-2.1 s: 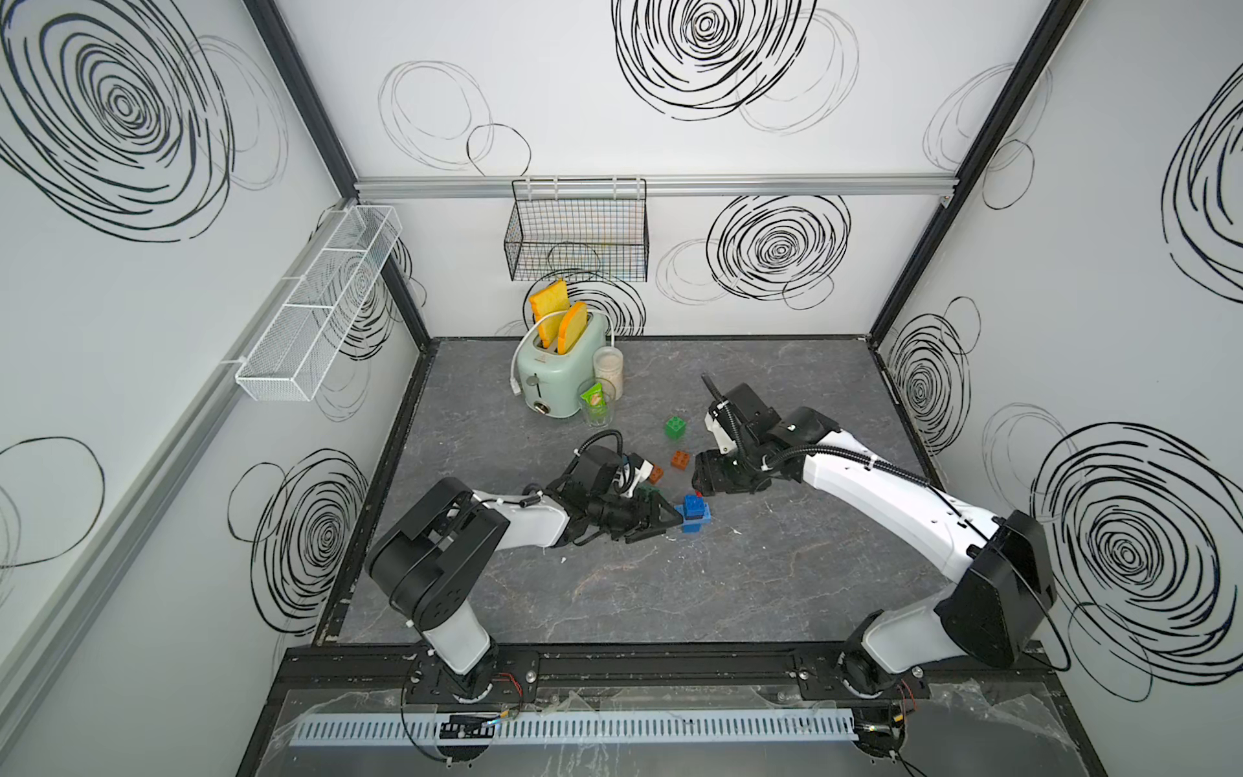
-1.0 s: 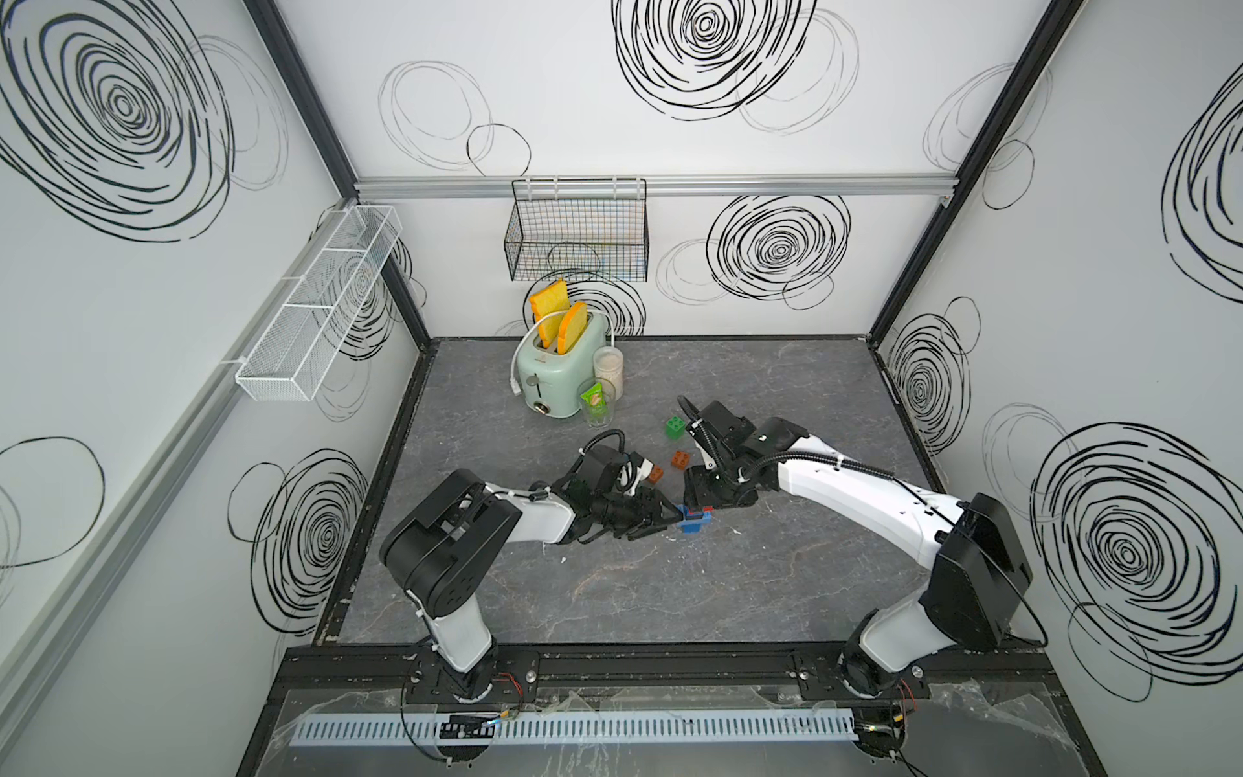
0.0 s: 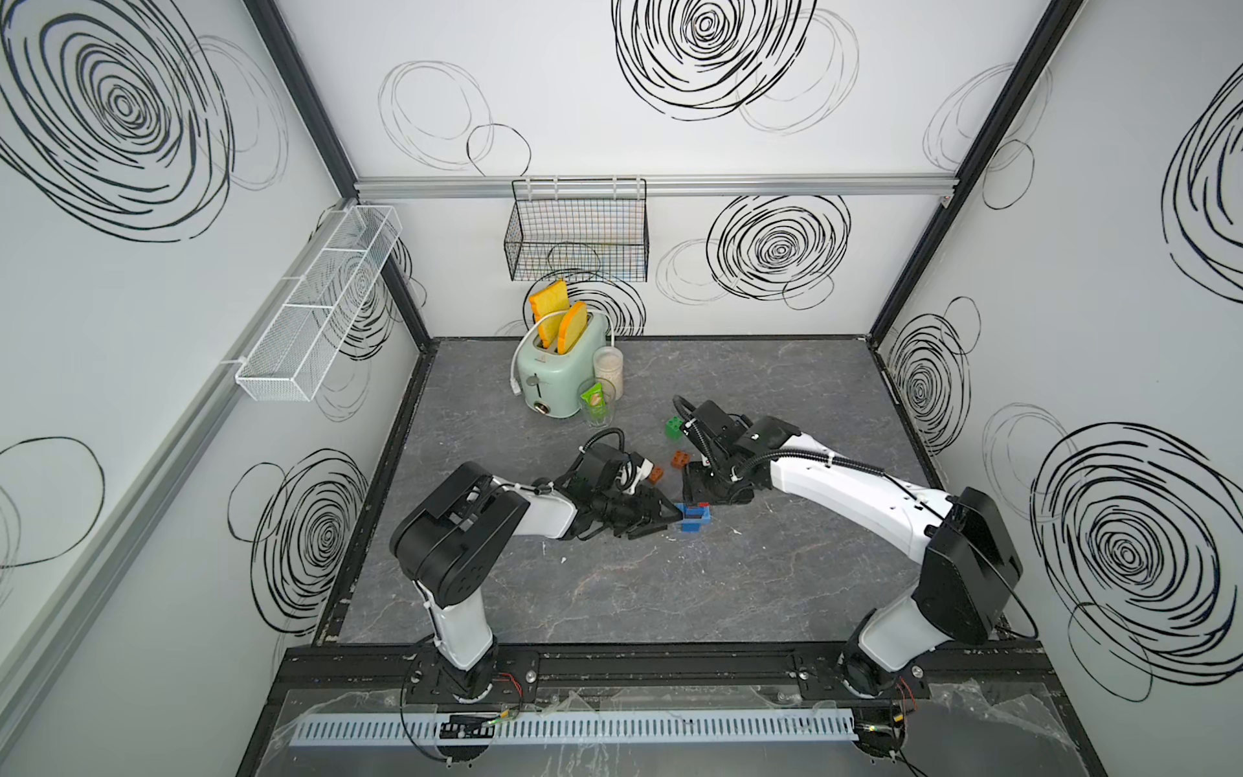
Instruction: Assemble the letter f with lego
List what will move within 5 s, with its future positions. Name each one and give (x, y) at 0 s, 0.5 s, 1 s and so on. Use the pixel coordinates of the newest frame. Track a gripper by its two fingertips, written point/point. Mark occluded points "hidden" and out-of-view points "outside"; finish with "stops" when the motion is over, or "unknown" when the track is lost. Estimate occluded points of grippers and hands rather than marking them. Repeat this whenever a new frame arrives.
left gripper: (682, 521)/(686, 511) (682, 522)/(686, 512) (682, 523)/(686, 513) (683, 523)/(687, 513) (684, 523)/(688, 513) (684, 523)/(688, 513) (684, 523)/(688, 513) (676, 528)/(686, 513) (660, 519)/(675, 501) (648, 528)/(667, 506) (649, 557)/(678, 529)

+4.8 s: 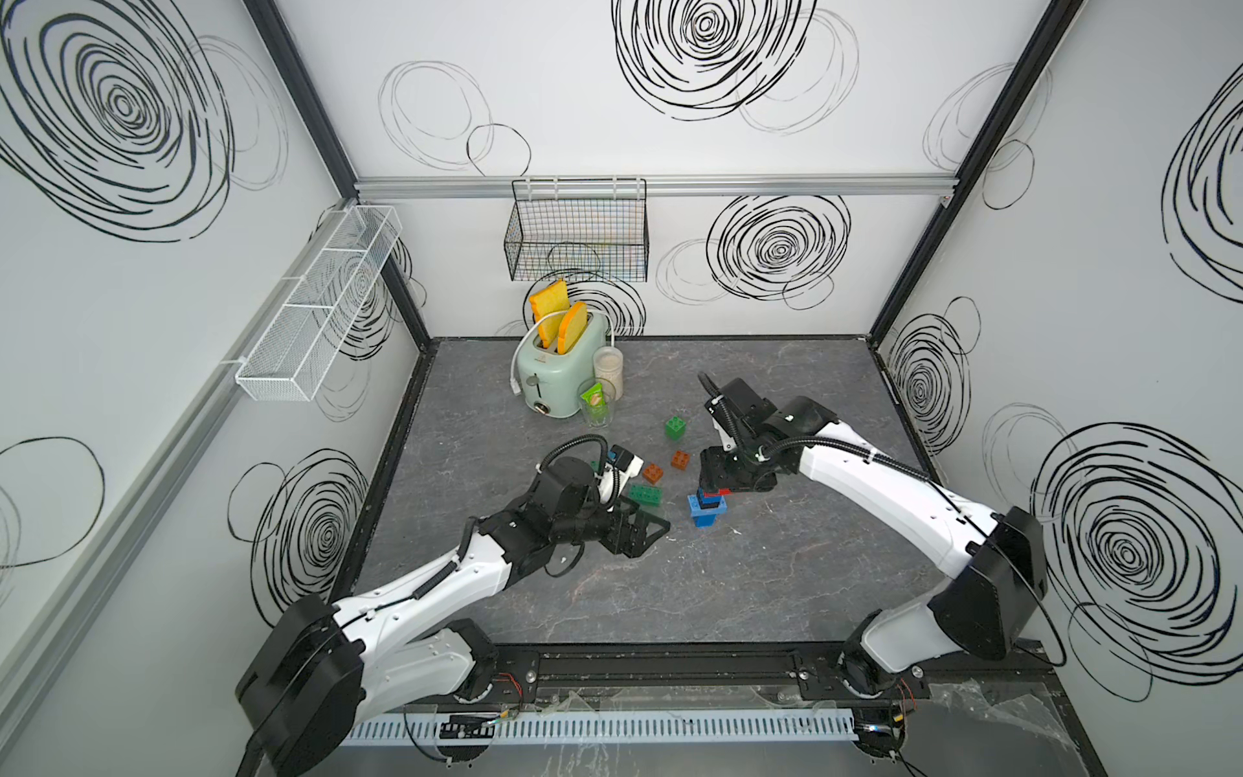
blue lego stack: (707, 507) (700, 507) (701, 512) (701, 514) (701, 515) (701, 515) (701, 514) (701, 513) (705, 510) (741, 490) (767, 479)
red lego brick: (717, 488) (717, 483) (720, 485) (722, 487) (723, 488) (723, 488) (722, 487) (721, 486) (724, 482) (754, 459) (773, 446)
left gripper: (647, 550)/(672, 523) (652, 568)/(687, 539) (653, 565)/(688, 536) (660, 565)/(698, 537) (663, 562)/(701, 533) (665, 555)/(698, 526) (670, 545)/(698, 521) (675, 537)/(699, 519) (684, 528)/(706, 510) (733, 497)/(748, 482) (765, 479)/(776, 466)
right gripper: (703, 490)/(723, 488) (703, 480)/(721, 491) (706, 481)/(725, 498) (708, 483)/(728, 501) (709, 484)/(728, 501) (709, 484)/(728, 501) (708, 483)/(728, 500) (705, 479)/(731, 497) (721, 454)/(746, 469) (760, 423)/(777, 436) (781, 415)/(794, 427)

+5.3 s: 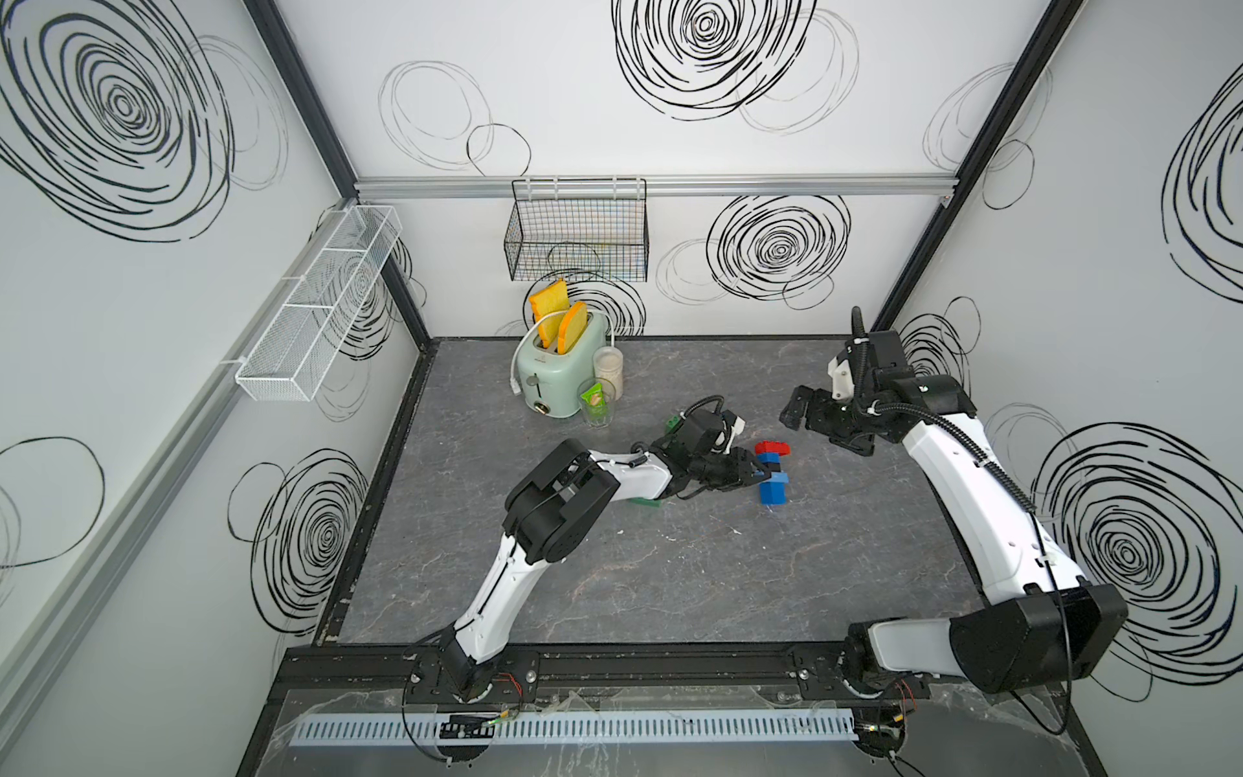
small green lego brick: (674, 427) (674, 427) (674, 427) hidden (674, 427) (674, 427) (674, 427) (674, 427) (673, 428) (664, 453) (645, 510)
left gripper: (769, 478)/(779, 466) (768, 478)/(777, 466) (765, 478)/(775, 466) (750, 472)/(767, 464) (691, 422)/(703, 402) (672, 434)/(706, 405) (663, 441)/(697, 413) (664, 441)/(691, 417) (663, 440)/(686, 421) (651, 460)/(676, 449) (631, 514)/(659, 509)
right gripper: (783, 418)/(796, 429) (780, 424)/(794, 435) (779, 427)/(792, 439) (775, 433)/(789, 445) (773, 441)/(787, 453) (773, 447)/(787, 461) (768, 456)/(780, 470) (761, 458)/(769, 475) (756, 459)/(765, 476) stops

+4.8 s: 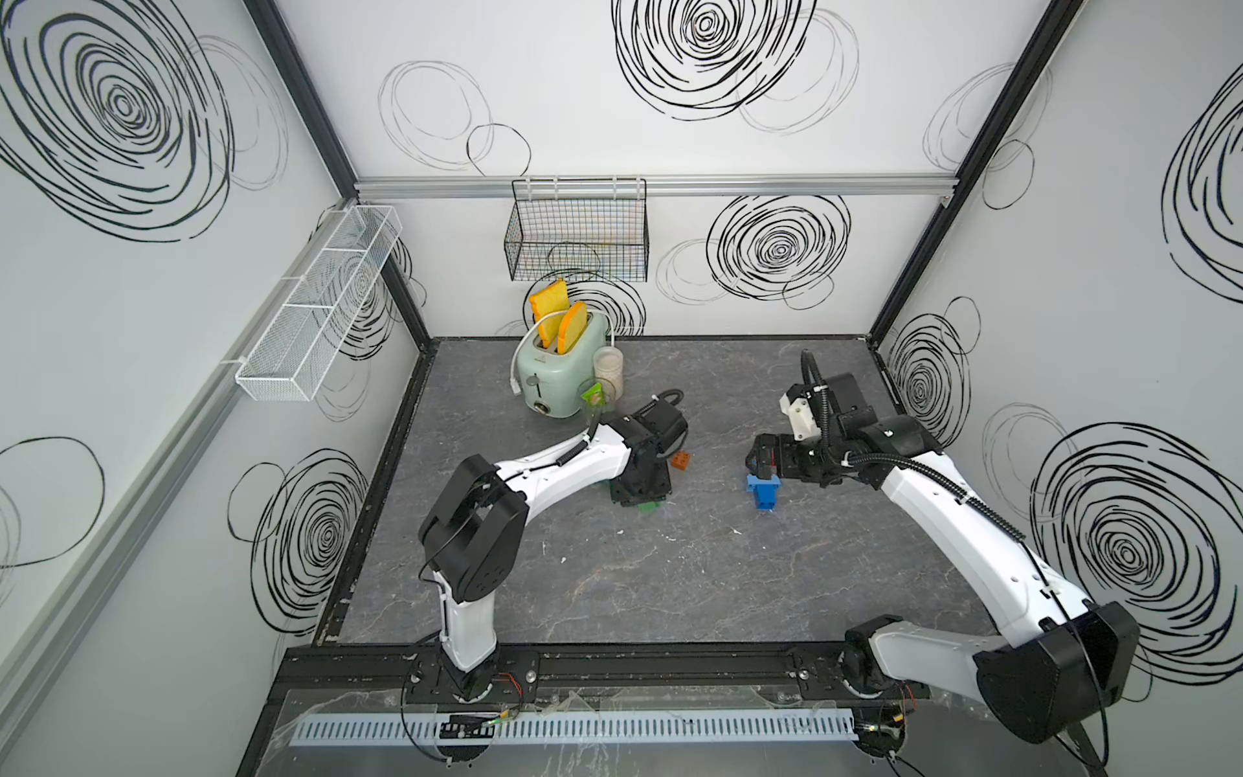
left gripper: (633, 505)/(660, 499) (629, 525)/(656, 521) (628, 526)/(659, 520) (624, 525)/(669, 519) (637, 509)/(648, 488) (590, 510)/(596, 487) (573, 520)/(570, 492) stops
right gripper: (748, 462)/(763, 478) (748, 463)/(764, 481) (748, 466)/(765, 484) (748, 466)/(765, 484) (724, 466)/(742, 482) (653, 483)/(662, 499) (624, 489)/(655, 491) stops

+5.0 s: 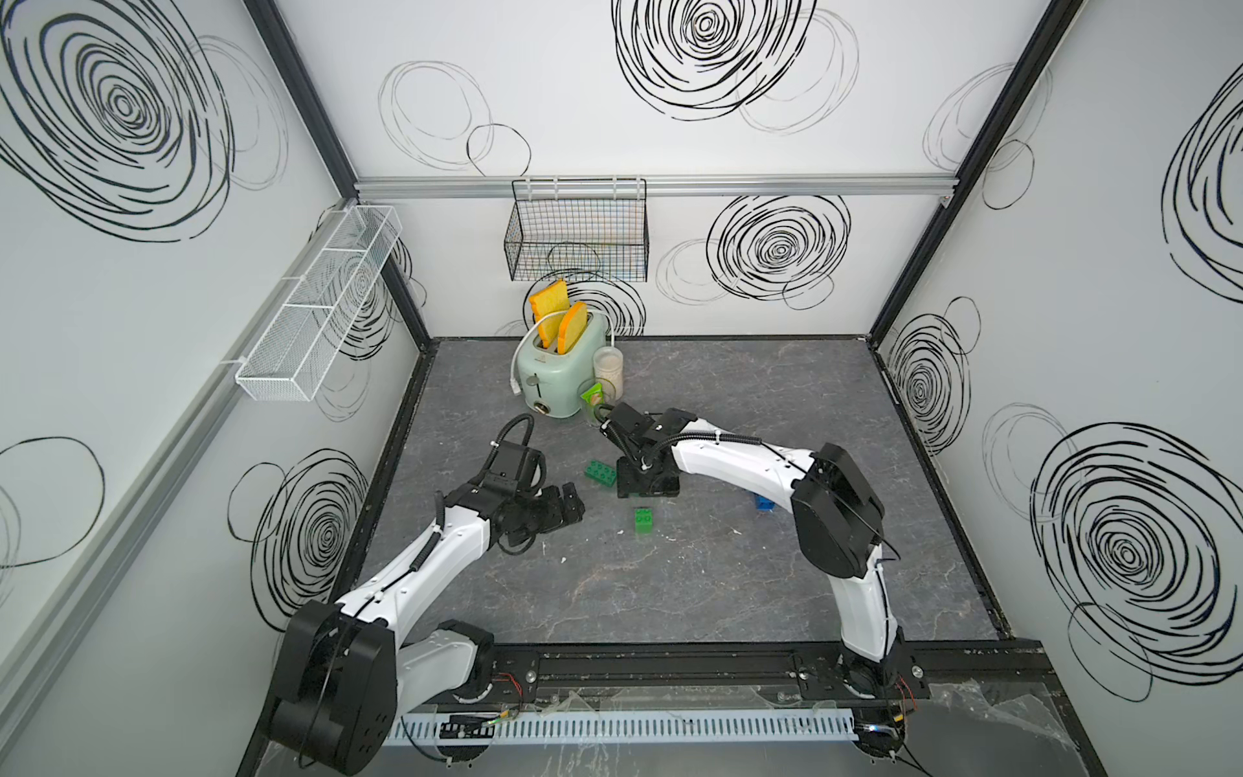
right gripper: (625, 495)/(662, 495) (614, 511)/(653, 507) (622, 516)/(660, 512) stops

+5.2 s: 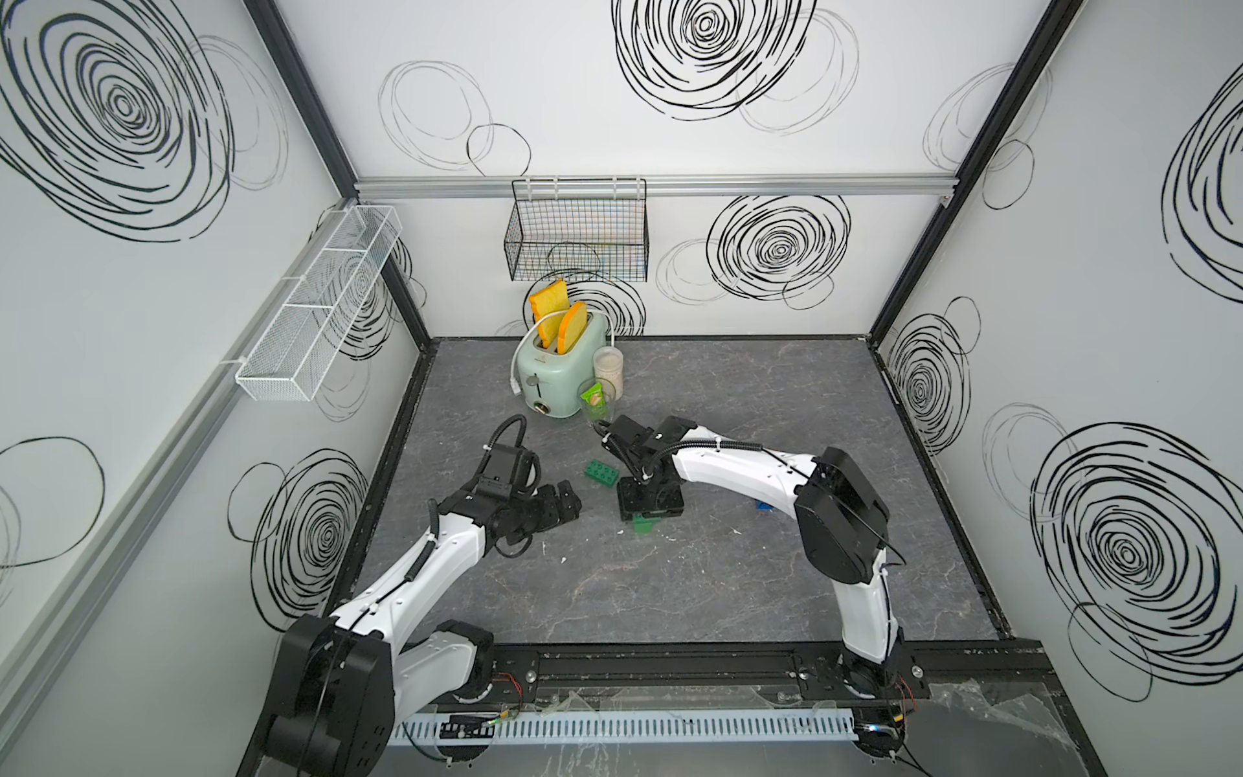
right gripper: (627, 517)/(666, 513) (625, 515)/(664, 513) (625, 515)/(665, 513) (626, 515)/(667, 513) (633, 513)/(674, 511) (635, 513)/(684, 511) (638, 497)/(694, 495) (643, 472)/(701, 472) (669, 449)/(714, 456) (667, 456)/(704, 462) (668, 460)/(701, 466)

